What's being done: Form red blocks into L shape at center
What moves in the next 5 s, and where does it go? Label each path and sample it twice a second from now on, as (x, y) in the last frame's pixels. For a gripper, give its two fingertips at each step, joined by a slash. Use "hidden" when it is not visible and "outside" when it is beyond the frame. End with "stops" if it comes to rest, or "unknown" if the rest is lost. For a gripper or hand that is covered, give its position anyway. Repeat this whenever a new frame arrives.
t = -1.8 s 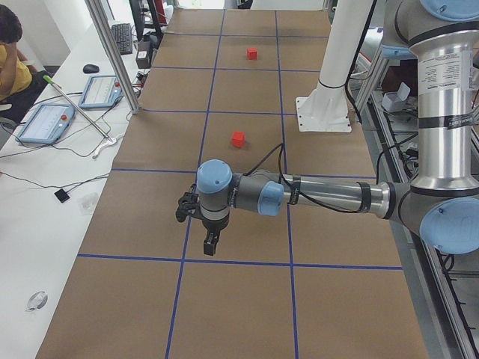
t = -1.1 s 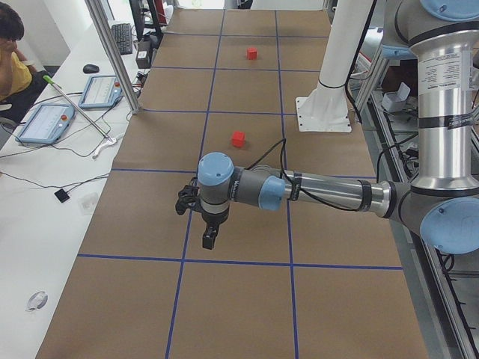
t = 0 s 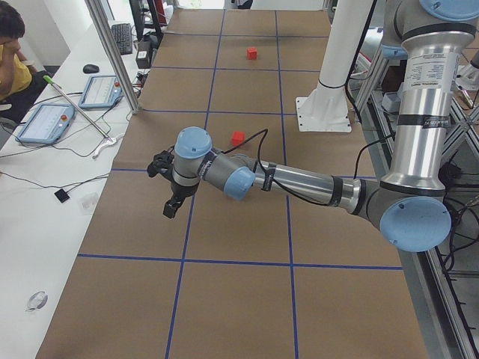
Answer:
red cube: (251, 53) (251, 53) (251, 53) (251, 53) (250, 55) (242, 64) (235, 72) (234, 84) (240, 99) (243, 108) (244, 111)
robot's right gripper: (232, 5)/outside (235, 21)/(233, 16) (245, 45)/(243, 39) (250, 54)/(248, 47) (251, 55)/(250, 50) (247, 55)/(246, 52) (232, 66)/(232, 62) (231, 90)/(232, 84) (239, 104)/(240, 98) (241, 111)/(242, 104) (243, 113)/(244, 107)

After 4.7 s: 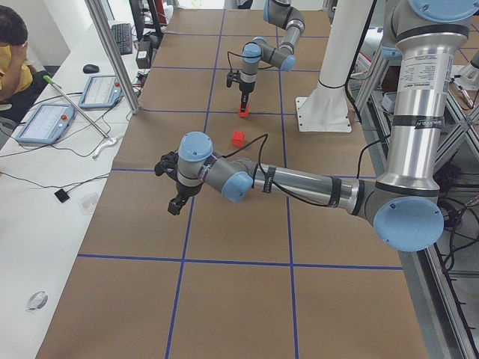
robot's left gripper: (177, 212)/(193, 195) (177, 213)/(193, 195) (177, 213)/(193, 195) (176, 210)/(193, 193) (178, 174)/(193, 159) (212, 144)/(221, 128) (233, 138)/(238, 124) (236, 140)/(241, 128) (234, 142)/(240, 130) stops
robot's right gripper: (242, 112)/(243, 106) (243, 113)/(244, 107) (243, 113)/(244, 106) (236, 100)/(238, 90) (217, 59)/(219, 50) (214, 27)/(212, 19) (217, 19)/(214, 12) stops

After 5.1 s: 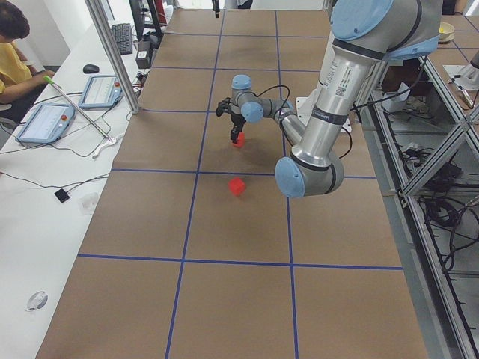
red cube: (238, 139) (235, 124) (232, 108) (230, 98) (232, 102) (233, 105) (234, 107) stops
robot's left gripper: (235, 143)/(239, 134) (234, 132)/(237, 125) (231, 108)/(233, 101) (228, 102)/(229, 95) (229, 107)/(230, 101) (232, 109)/(233, 103) (232, 110)/(234, 104) stops

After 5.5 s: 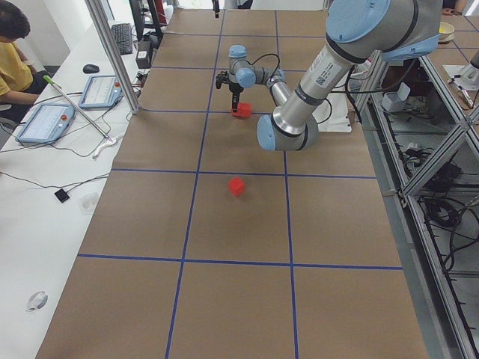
robot's left gripper: (235, 112)/(236, 106) (235, 113)/(236, 106) (235, 113)/(236, 106) (235, 113)/(236, 106) (234, 113)/(236, 106) (232, 110)/(235, 99) (223, 124)/(230, 112) (213, 160)/(226, 149) (221, 188)/(236, 176) (225, 191)/(240, 178) (229, 191)/(243, 179)

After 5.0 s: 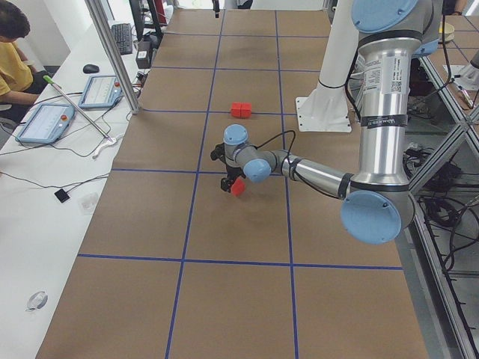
red cube: (237, 186) (237, 186) (229, 169) (220, 151) (214, 135) (216, 126) (217, 116) (222, 115) (225, 115) (228, 115) (230, 114)
robot's left gripper: (229, 191)/(243, 179) (231, 192)/(244, 181) (233, 186)/(241, 179) (222, 160)/(231, 154) (208, 136)/(217, 132) (209, 124)/(219, 120) (217, 116)/(227, 114) (219, 117)/(229, 118) (219, 113)/(229, 113) (225, 112)/(234, 113) (226, 114)/(235, 115)

